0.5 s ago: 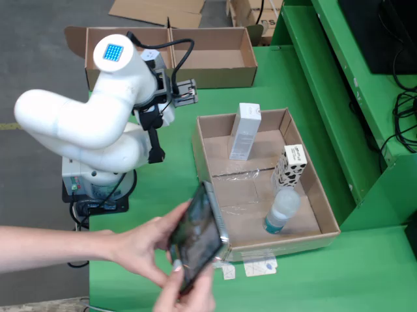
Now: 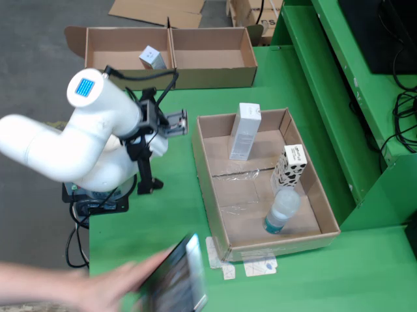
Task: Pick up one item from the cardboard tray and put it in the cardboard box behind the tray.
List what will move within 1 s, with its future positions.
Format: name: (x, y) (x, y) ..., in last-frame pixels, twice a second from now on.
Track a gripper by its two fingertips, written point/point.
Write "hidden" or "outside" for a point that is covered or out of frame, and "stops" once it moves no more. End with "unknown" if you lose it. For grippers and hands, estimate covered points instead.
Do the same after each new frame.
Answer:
robot gripper: (162, 185)/(155, 90) (169, 219)/(166, 123) (164, 229)/(163, 136)

